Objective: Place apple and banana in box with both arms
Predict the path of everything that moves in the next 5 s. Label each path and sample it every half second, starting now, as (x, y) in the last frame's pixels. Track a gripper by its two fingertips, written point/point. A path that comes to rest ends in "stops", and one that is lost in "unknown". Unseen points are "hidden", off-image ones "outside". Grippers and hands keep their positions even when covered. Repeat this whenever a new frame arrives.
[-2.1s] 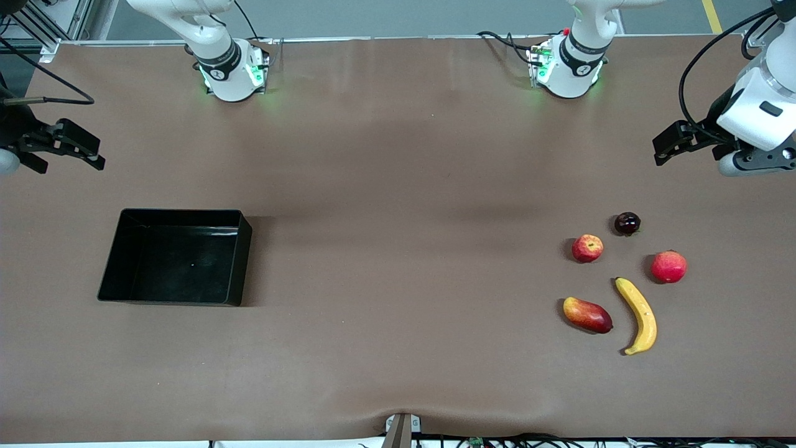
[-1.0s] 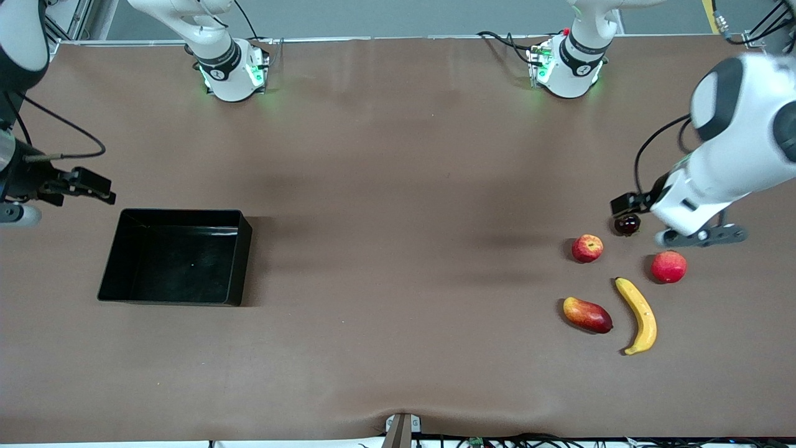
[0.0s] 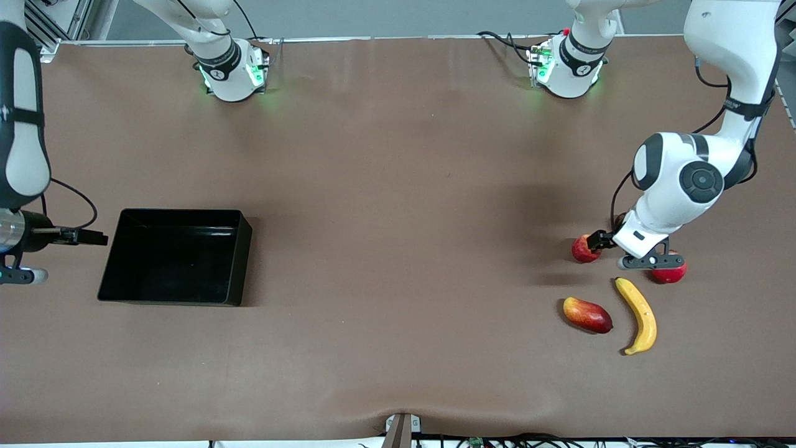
black box: (175, 256) (175, 256) (175, 256) (174, 245) (205, 227) (268, 215) (343, 221) (390, 228) (423, 234) (430, 235) (430, 235)
red-yellow apple: (587, 248) (587, 248) (587, 248) (588, 250) (598, 239) (593, 228) (580, 225) (557, 220) (533, 215) (501, 220) hidden
robot's left gripper: (594, 251)/(629, 250) (581, 253)/(615, 252) (571, 251)/(603, 251) (575, 253)/(600, 253) (591, 240)/(620, 240) (579, 231)/(608, 230) (569, 230)/(598, 229) (548, 224)/(578, 222) (523, 218)/(551, 214) (486, 224)/(512, 218) (458, 224)/(482, 218)
robot's right gripper: (65, 238)/(104, 240) (83, 259)/(118, 258) (102, 260)/(119, 260) (113, 255)/(115, 255) (137, 237)/(139, 237) (203, 229)/(205, 228) (275, 233)/(277, 233) (332, 239)/(334, 239) (362, 243)/(364, 243) (354, 247)/(374, 245) (278, 248)/(315, 248)

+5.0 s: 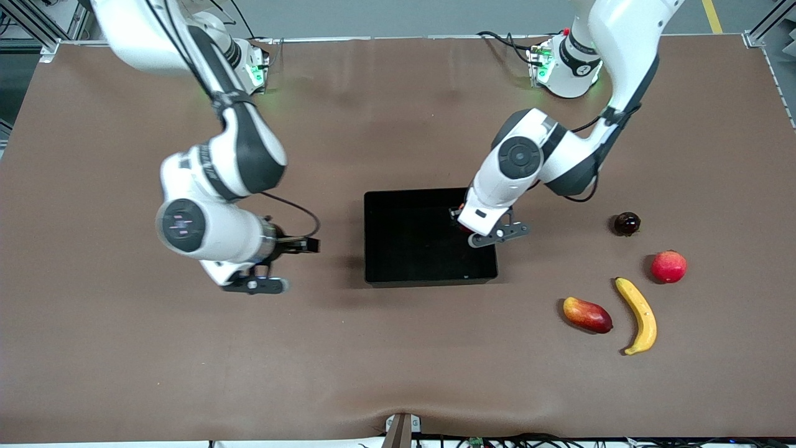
yellow banana: (639, 316) (639, 316) (639, 316) (639, 316) (639, 316) (639, 316) (639, 316) (639, 315) (638, 313) (634, 311) (600, 296)
robot's left gripper: (458, 224)/(482, 218) (446, 218)/(469, 211) (442, 221)/(465, 213) (455, 230)/(487, 217) (530, 252)/(567, 239) (586, 279)/(625, 272) (618, 293)/(654, 292) (623, 302)/(654, 304) (636, 308)/(654, 309) (640, 309)/(654, 311) (603, 292)/(618, 294)
robot's right gripper: (278, 248)/(315, 248) (170, 241)/(210, 249) (64, 229)/(109, 237) (9, 157)/(60, 164) (24, 152)/(76, 156) (29, 161)/(82, 162) stops

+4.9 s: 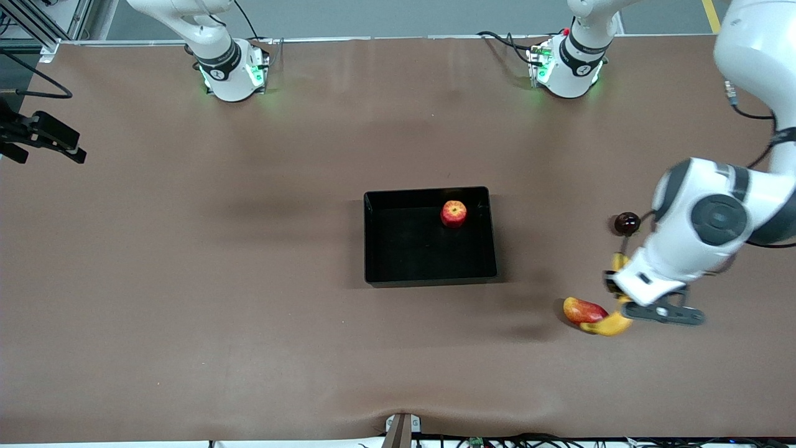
yellow banana: (616, 300) (502, 273) (438, 244) (419, 234) (417, 237) (416, 241) stops
robot's left gripper: (619, 296)/(635, 297) (507, 267)/(521, 271) (441, 239)/(454, 243) (420, 226)/(432, 227) (420, 229)/(432, 229) (416, 239)/(428, 239) (411, 245)/(435, 244) (460, 256)/(500, 247) (556, 263)/(600, 247) (597, 237)/(645, 223) (627, 209)/(680, 198)

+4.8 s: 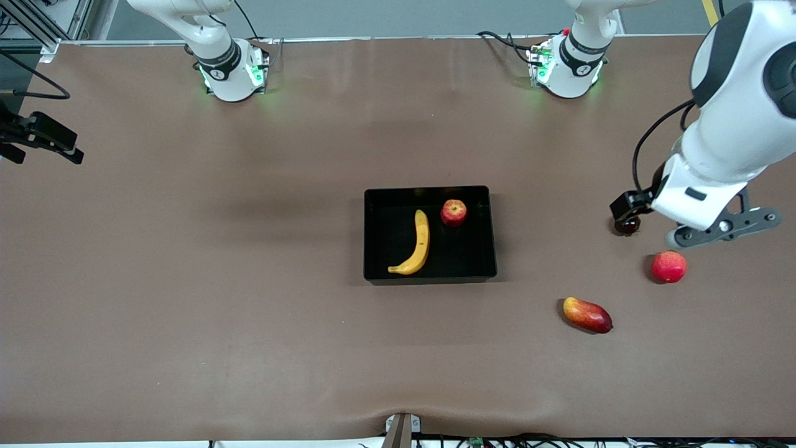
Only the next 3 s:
robot's left gripper: (622, 219)/(673, 206) (636, 199)/(692, 190) (671, 192)/(728, 189) (675, 178)/(730, 177) (670, 176)/(725, 175) (661, 166)/(717, 167) (663, 163)/(720, 164)

